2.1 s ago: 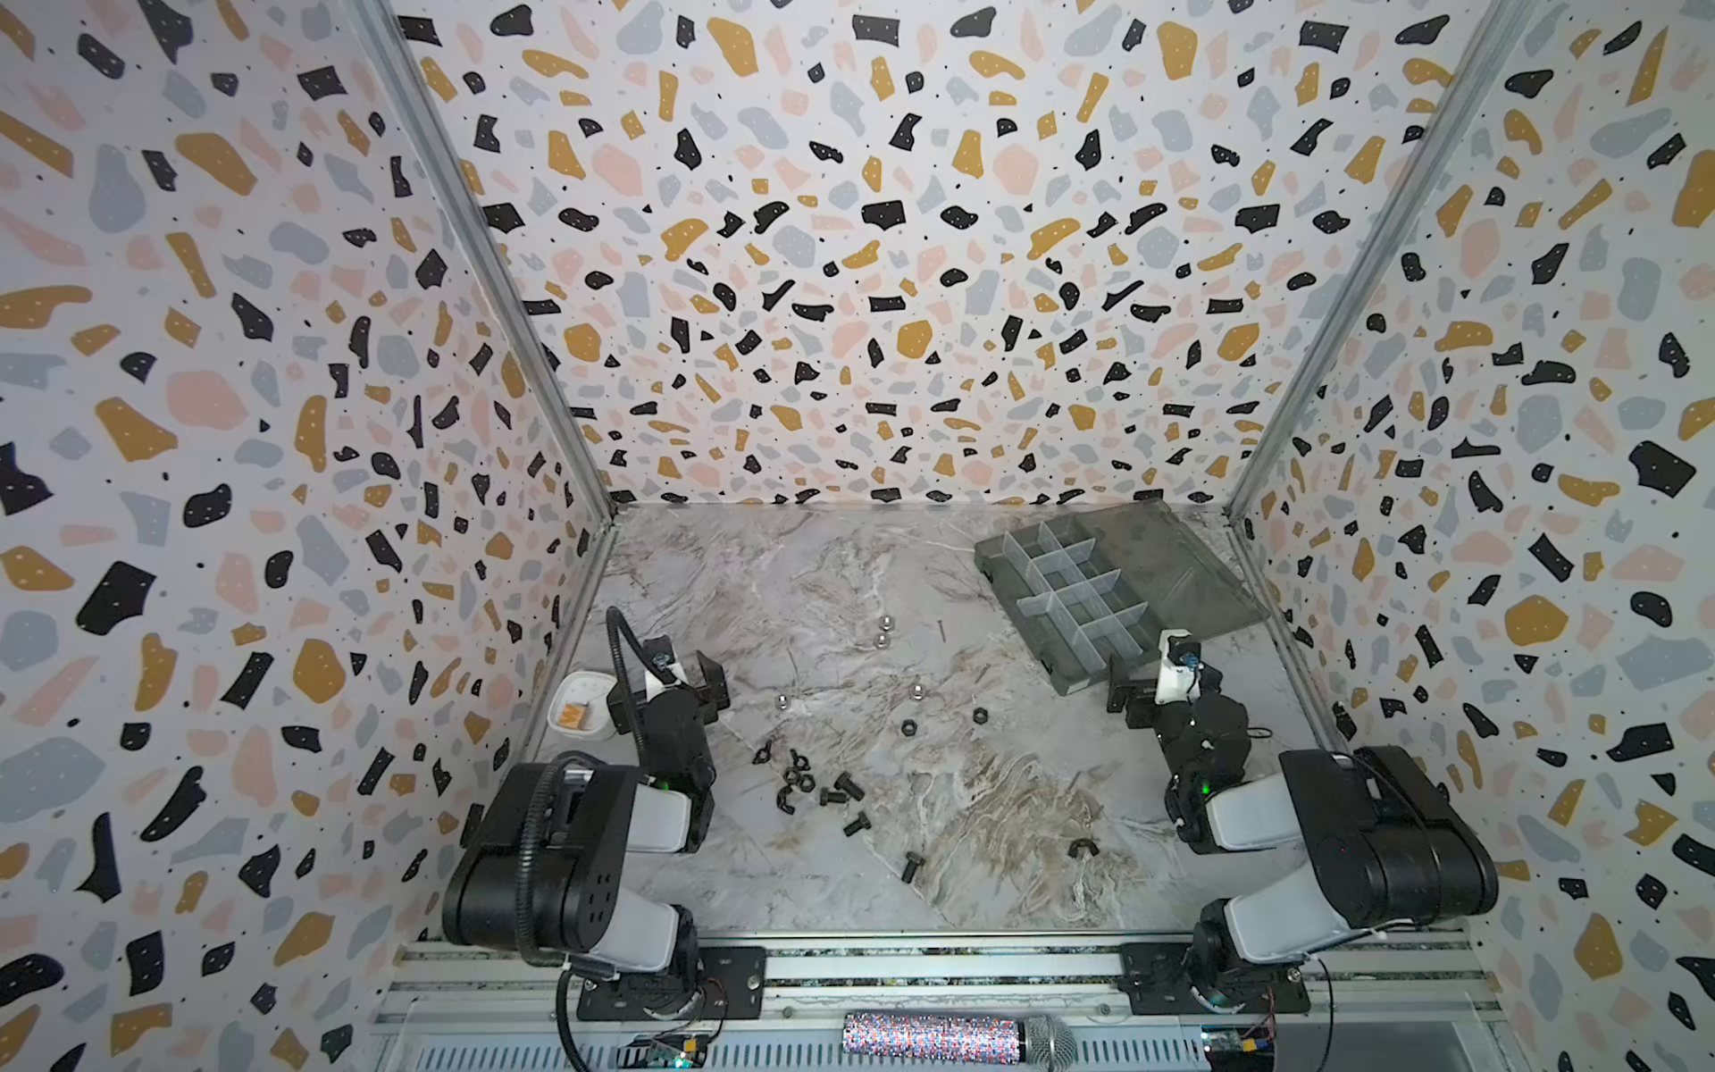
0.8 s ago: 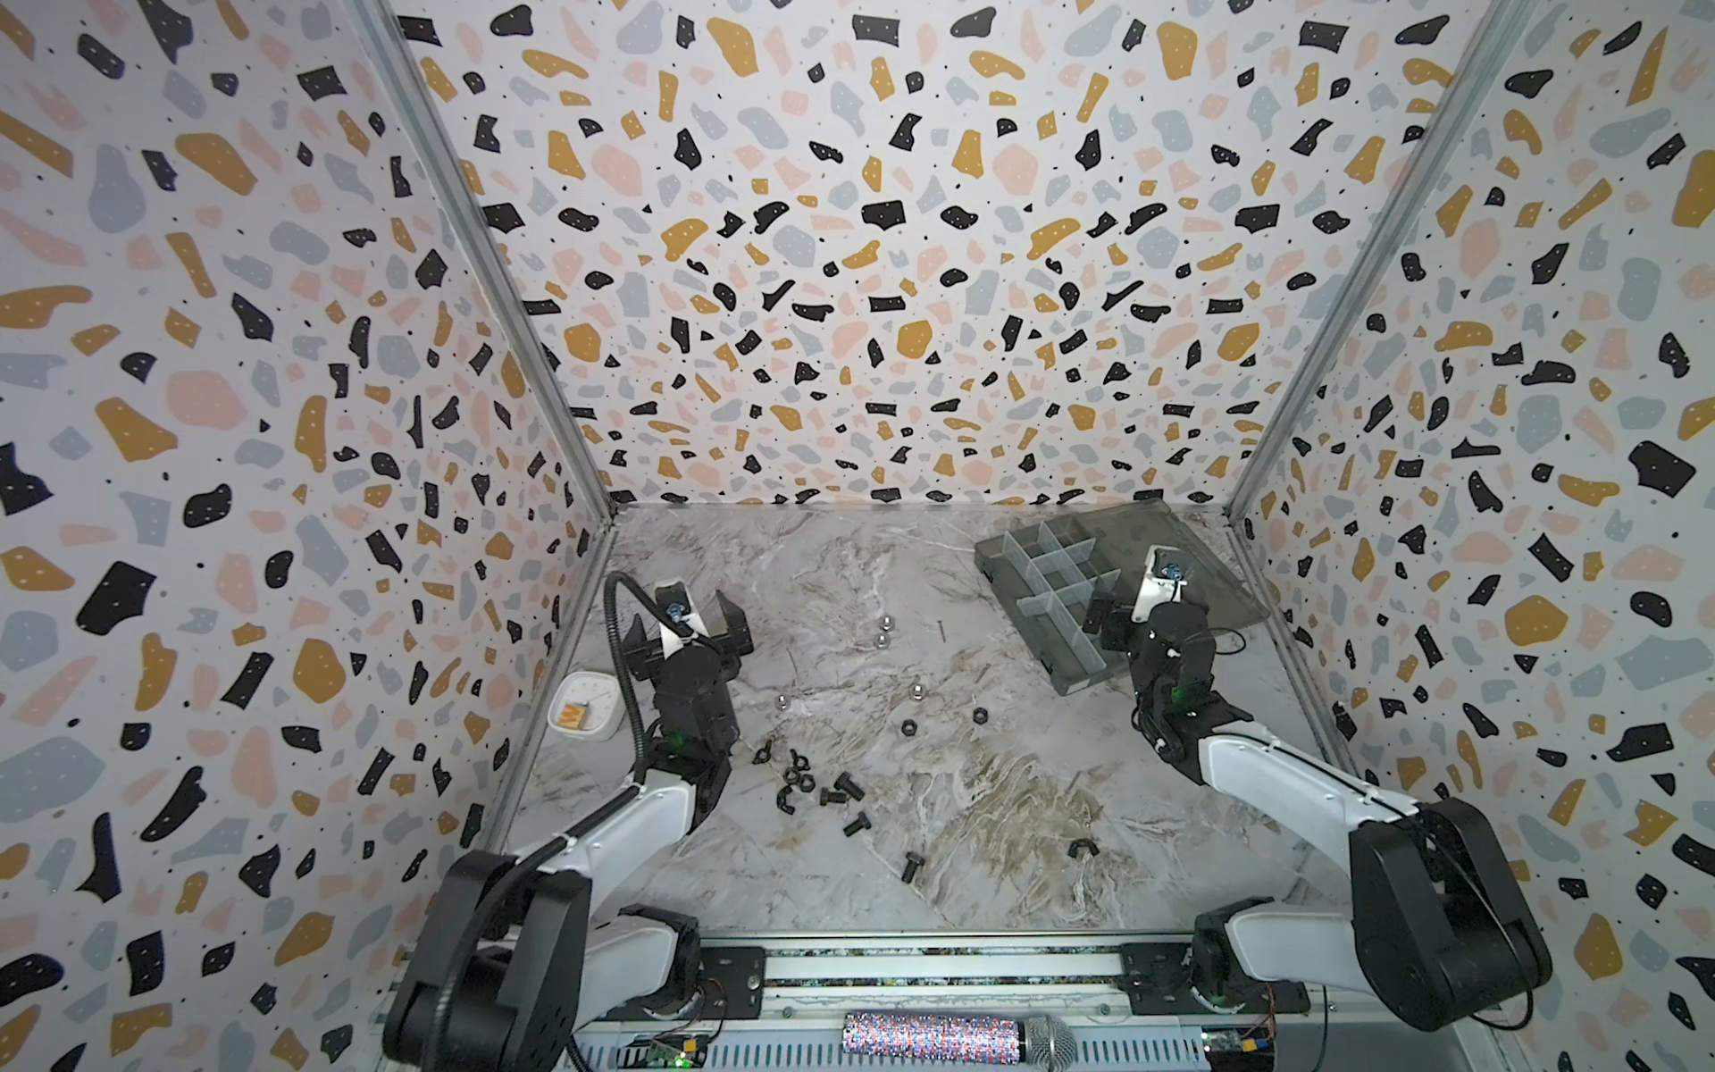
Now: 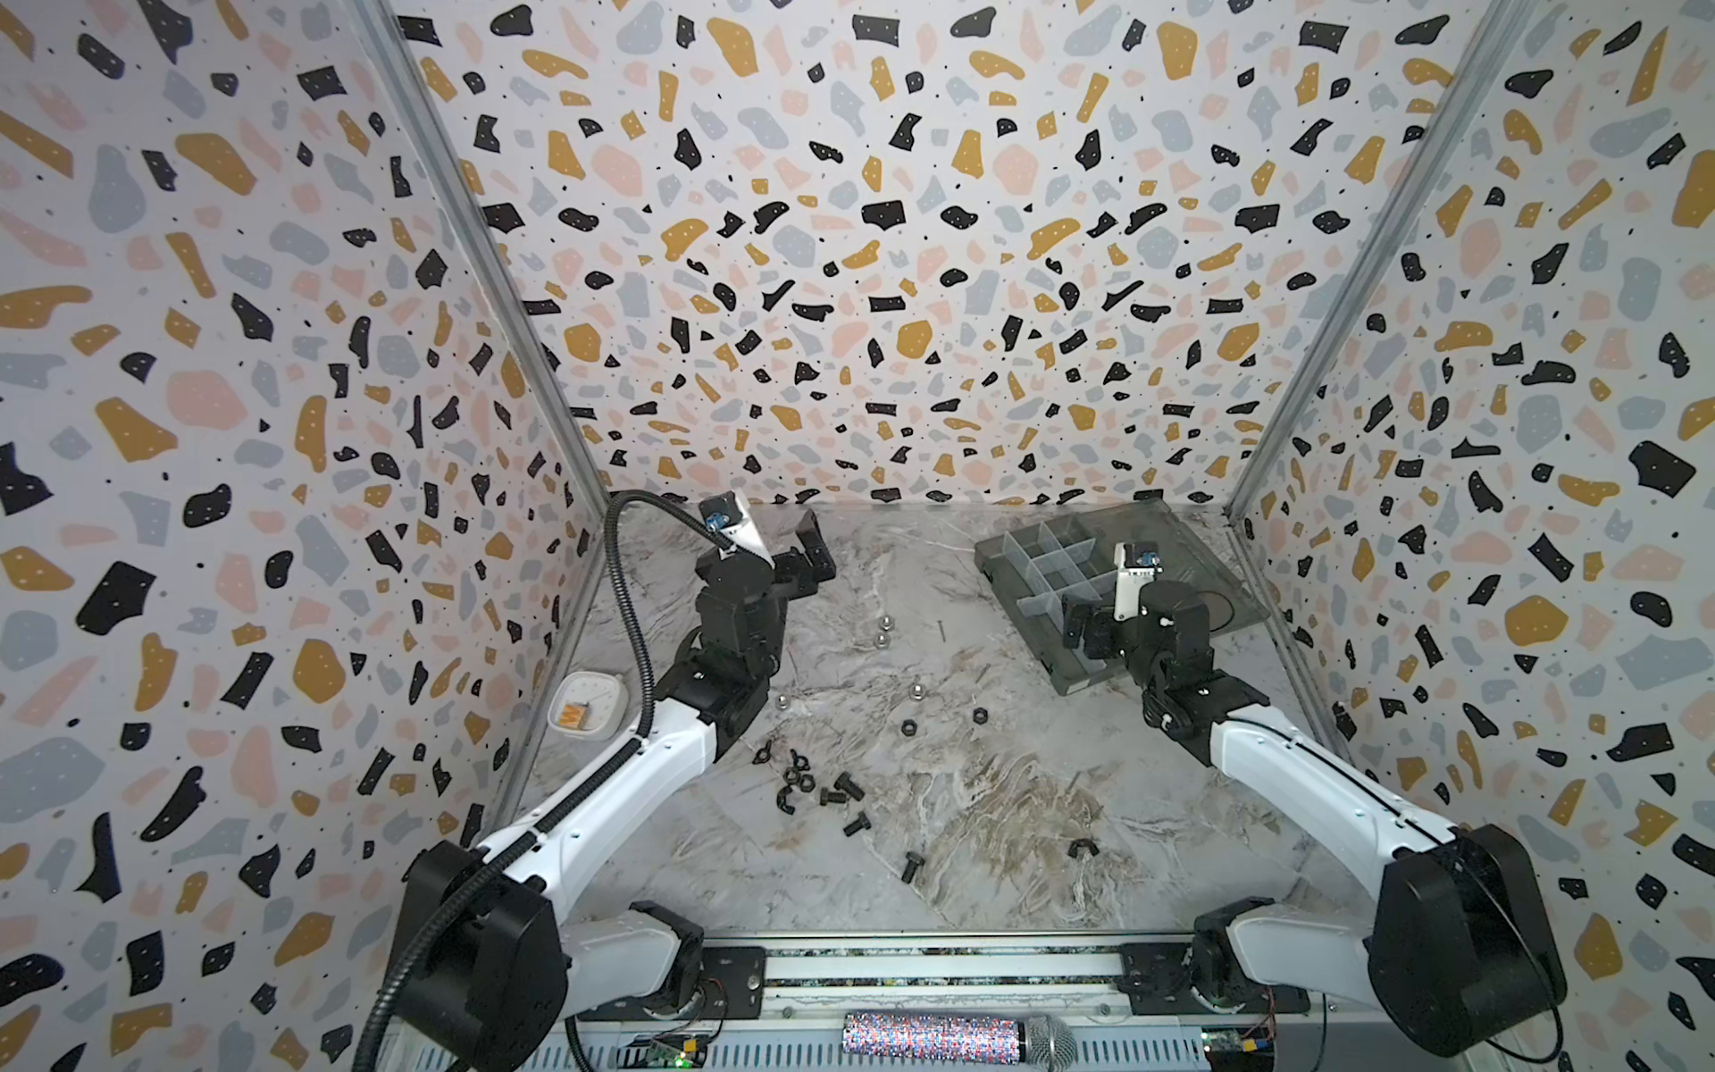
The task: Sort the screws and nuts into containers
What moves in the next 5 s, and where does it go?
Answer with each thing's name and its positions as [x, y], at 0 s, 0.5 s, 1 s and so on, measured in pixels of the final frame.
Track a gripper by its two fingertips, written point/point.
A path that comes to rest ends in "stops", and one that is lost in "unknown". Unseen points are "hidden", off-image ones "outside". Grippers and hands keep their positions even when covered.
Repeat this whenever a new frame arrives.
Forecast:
grey compartment box with open lid: [1117, 590] [1117, 590] [1117, 590] [1117, 590] [1119, 602] [1123, 626] stops
robot's left gripper: [740, 534]/[809, 516] [810, 592]/[879, 589] [866, 654]/[937, 666] [855, 655]/[927, 667] [840, 663]/[912, 672] [821, 678]/[894, 684] [826, 692]/[897, 700] [864, 714]/[935, 734] stops
robot's right gripper: [1069, 597]/[1136, 597] [1067, 613]/[1125, 614] [1110, 624]/[1143, 630] [1118, 639]/[1140, 643] [1126, 658]/[1142, 661] [1094, 689]/[1114, 692] [1082, 714]/[1116, 717] [1064, 781]/[1091, 782] [1062, 788]/[1081, 790] stops

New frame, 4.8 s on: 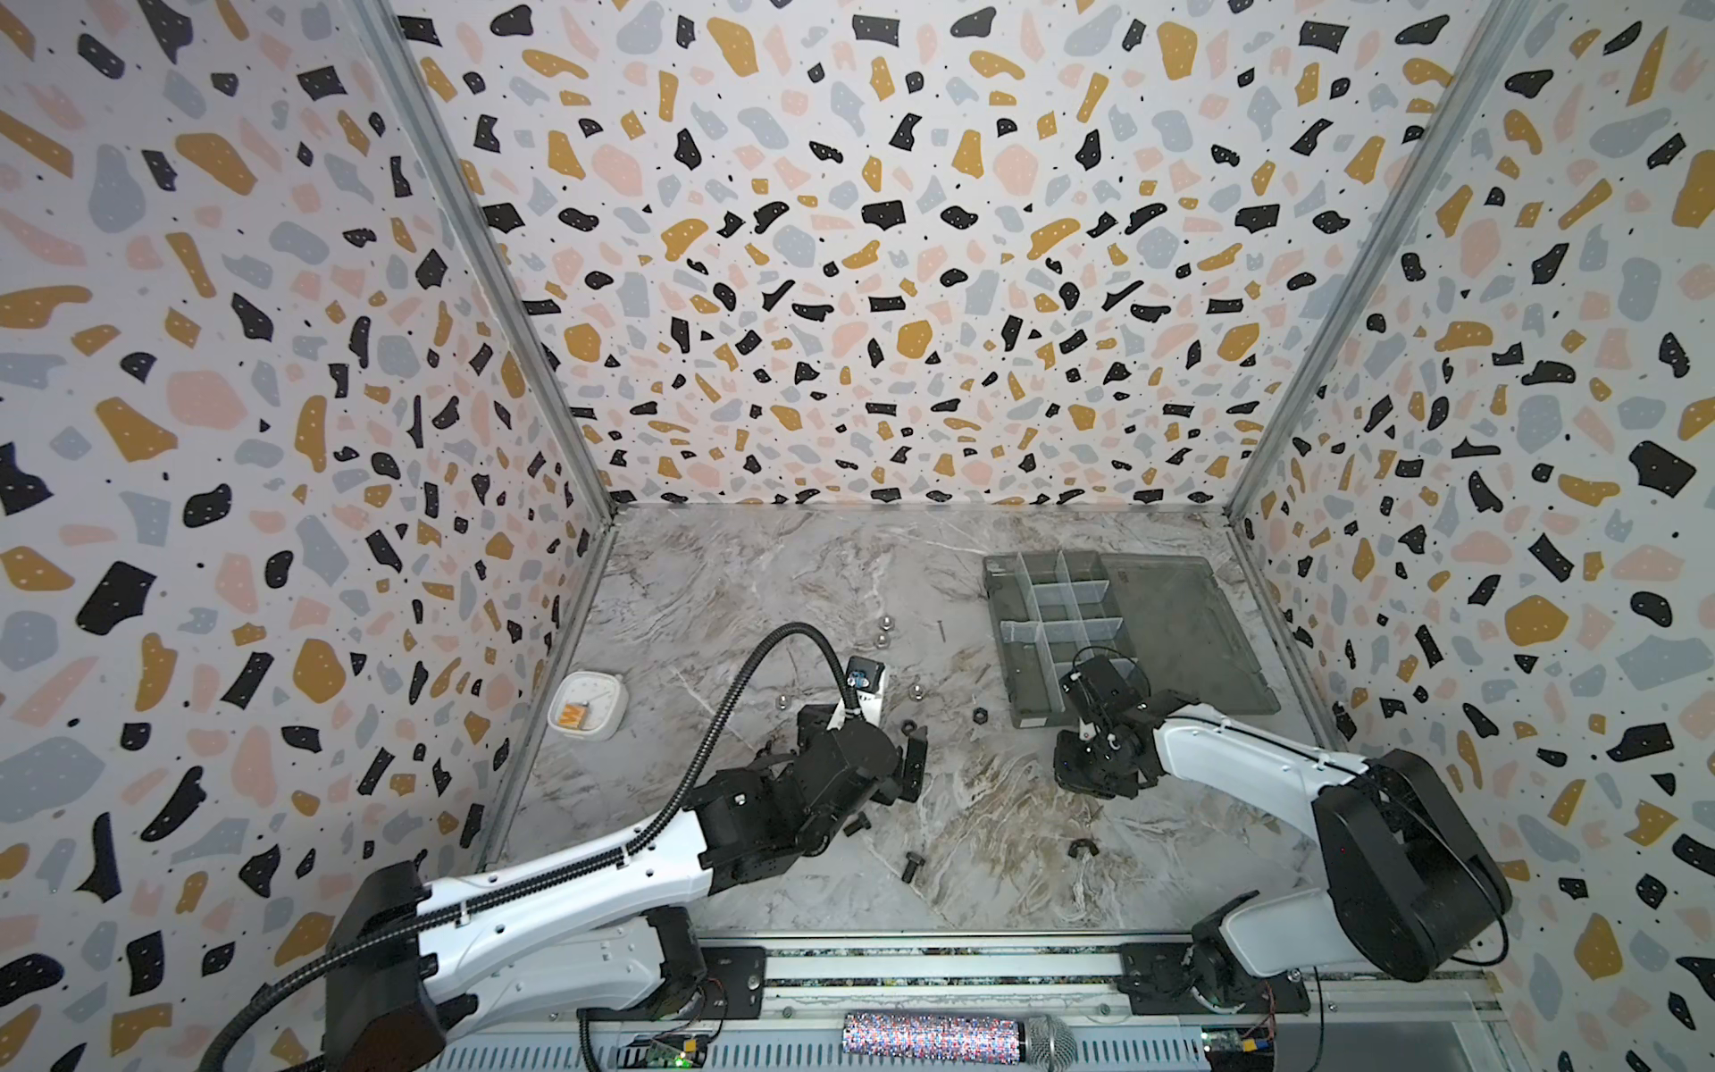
robot's left gripper: [853, 710]/[924, 729] [853, 711]/[924, 730] [870, 698]/[942, 720] [895, 682]/[969, 705] [898, 668]/[972, 692] [883, 673]/[958, 695] [870, 679]/[945, 700] [861, 686]/[936, 706] [843, 688]/[919, 703] stops
robot's right gripper: [1065, 781]/[1077, 784] [1069, 781]/[1071, 781] [1070, 756]/[1072, 756] [1086, 693]/[1088, 694] [1086, 652]/[1088, 652] [1035, 654]/[1037, 654] [1017, 669]/[1031, 669] [981, 649]/[994, 648] [967, 687]/[982, 686] [990, 683]/[1008, 684] [974, 671]/[994, 673]

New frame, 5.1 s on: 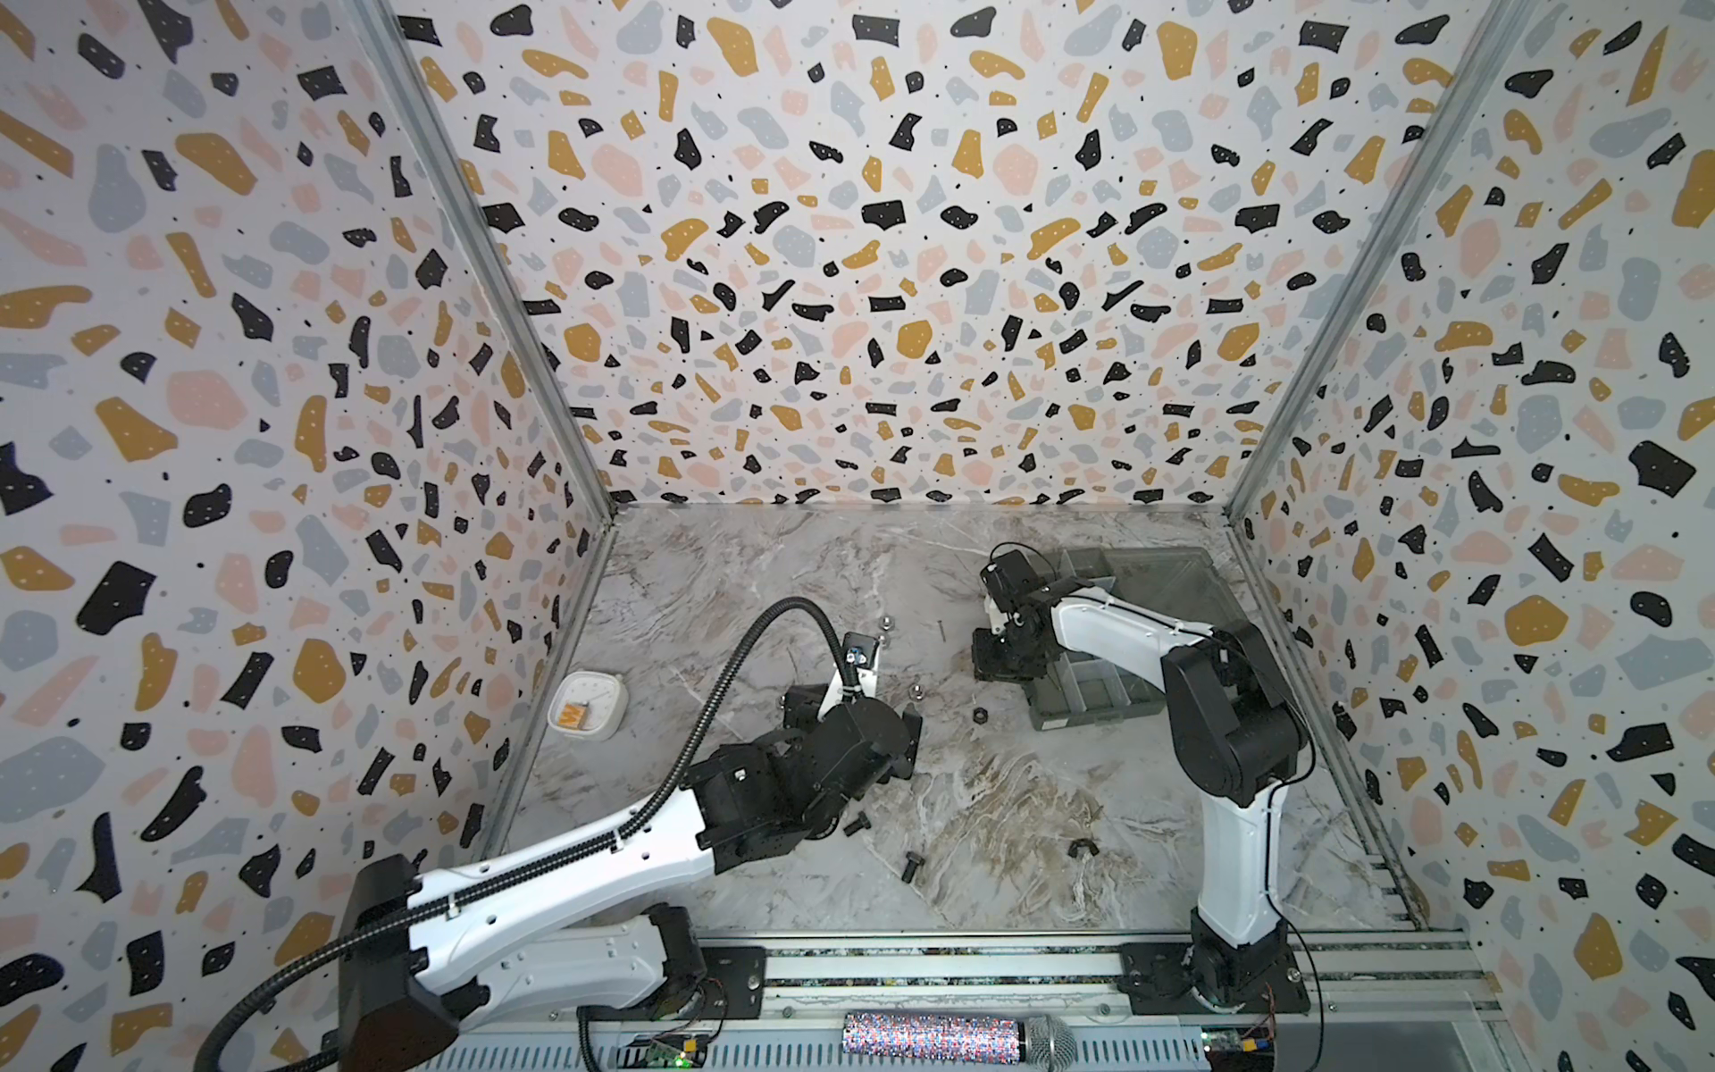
robot's left gripper: [835, 692]/[911, 708] [858, 704]/[931, 730] [876, 717]/[945, 750] [876, 717]/[945, 750] [878, 716]/[948, 747] [903, 710]/[972, 741] [908, 713]/[976, 744] [906, 707]/[976, 737] [848, 667]/[919, 679] [839, 668]/[907, 678] [837, 671]/[904, 681]
robot's right gripper: [976, 674]/[995, 676] [971, 676]/[991, 677] [984, 675]/[987, 675] [988, 678]/[989, 678] [996, 644]/[997, 644] [1058, 666]/[1060, 666] [1051, 676]/[1062, 676] [1026, 651]/[1039, 651] [947, 625]/[958, 623] [937, 625]/[948, 623] [942, 625]/[944, 625]

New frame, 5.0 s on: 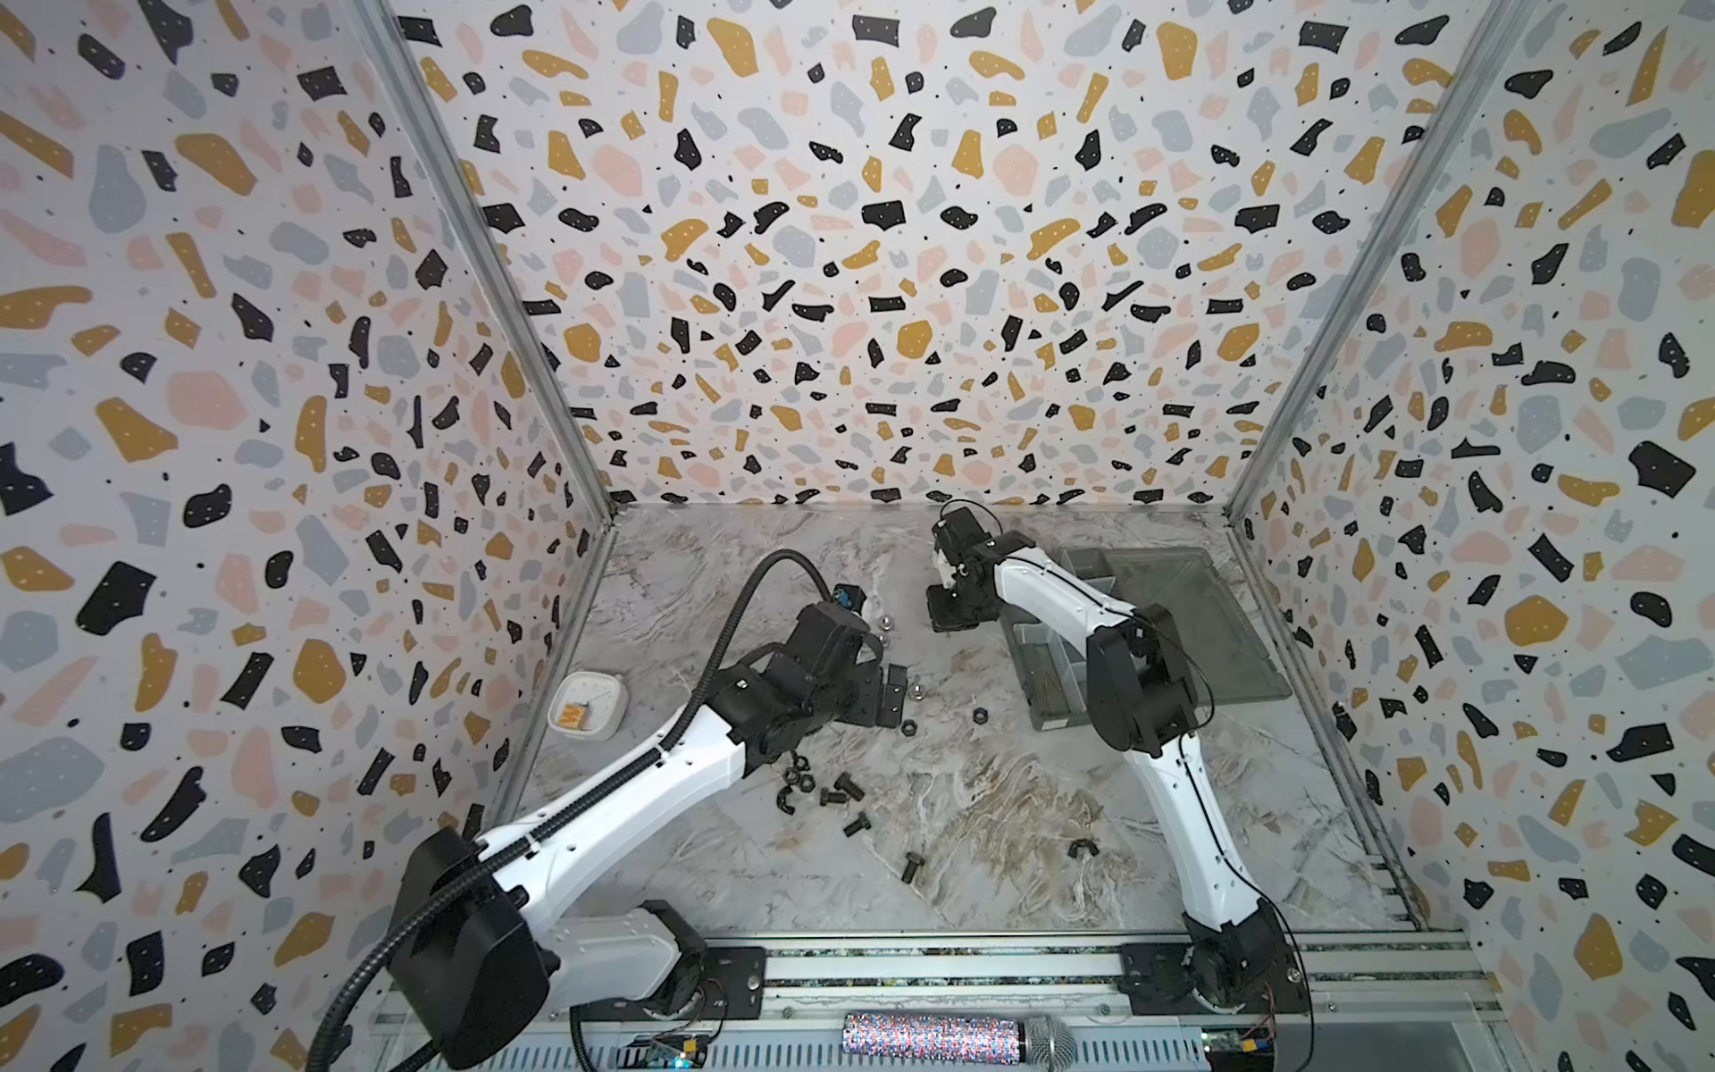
robot's left gripper: [837, 671]/[904, 681] [834, 675]/[901, 683] [889, 701]/[955, 719] [917, 718]/[984, 739] [918, 714]/[985, 736] [917, 732]/[983, 755] [912, 742]/[975, 769] stops
robot's right gripper: [942, 625]/[944, 625] [956, 611]/[957, 611] [1025, 641]/[1026, 640] [1053, 673]/[1055, 673] [1052, 669]/[1065, 668] [1075, 751]/[1090, 752] [1090, 805]/[1109, 810] [1090, 822]/[1109, 829] [1091, 814]/[1110, 821] [1090, 804]/[1102, 808] [1091, 802]/[1093, 803]

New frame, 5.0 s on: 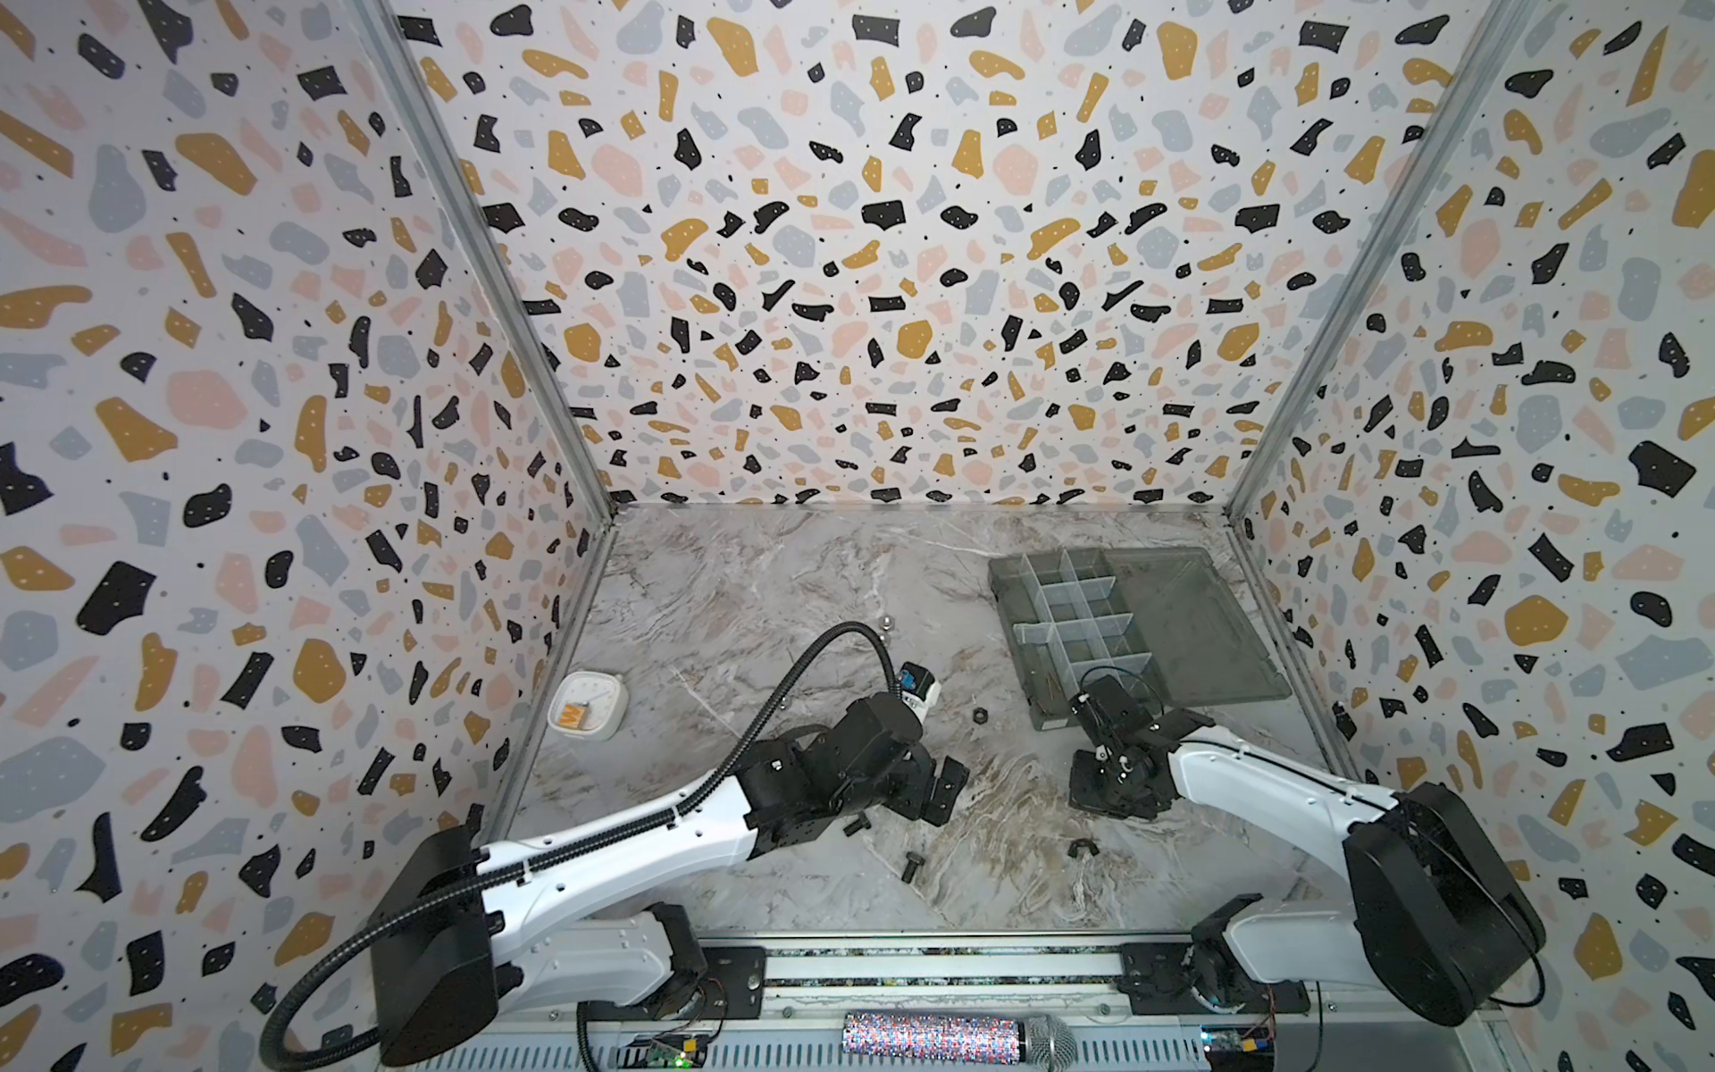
robot's left gripper: [904, 743]/[967, 771] [903, 734]/[968, 762] [900, 716]/[967, 741] [892, 712]/[960, 735] [920, 747]/[985, 781] [1001, 812]/[1053, 860] [995, 789]/[1053, 839] [918, 757]/[984, 797] [890, 739]/[957, 771] stops
robot's right gripper: [1091, 803]/[1093, 803] [1073, 739]/[1075, 739] [1052, 684]/[1054, 684] [1036, 673]/[1054, 674] [1078, 686]/[1127, 690] [1139, 703]/[1201, 718] [1123, 750]/[1160, 762] [1077, 840]/[1121, 851] [1048, 854]/[1094, 870] [1055, 831]/[1098, 851] [1061, 834]/[1088, 844]

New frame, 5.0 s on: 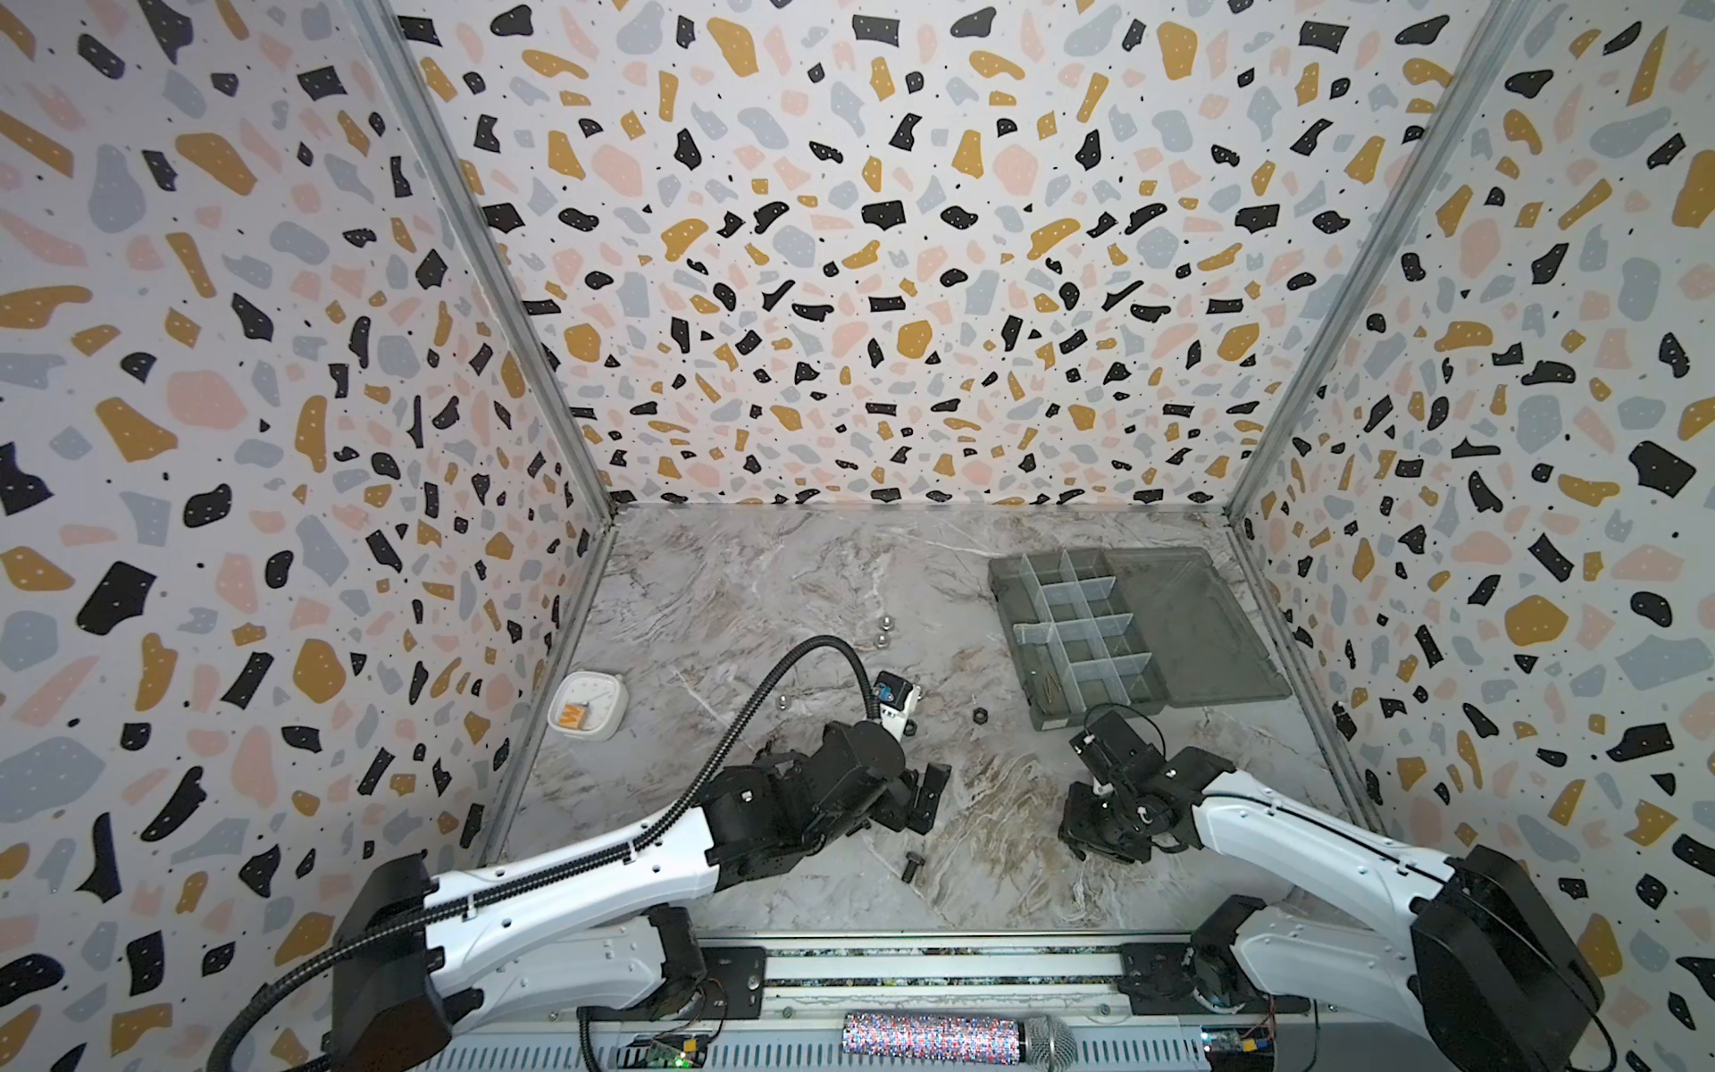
robot's left gripper: [882, 738]/[948, 766] [881, 739]/[947, 766] [879, 739]/[946, 765] [875, 740]/[943, 765] [879, 731]/[948, 755] [877, 709]/[948, 731] [866, 699]/[935, 718] [864, 699]/[933, 717] [831, 729]/[900, 739] [794, 735]/[866, 733] [759, 751]/[827, 735]
robot's right gripper: [1061, 834]/[1088, 844] [1064, 839]/[1075, 842] [1071, 837]/[1080, 838] [1073, 821]/[1077, 822] [1085, 736]/[1090, 736] [1094, 691]/[1098, 692] [1092, 689]/[1097, 690] [1084, 672]/[1101, 674] [1006, 715]/[1028, 713] [958, 728]/[979, 723] [963, 722]/[984, 716]

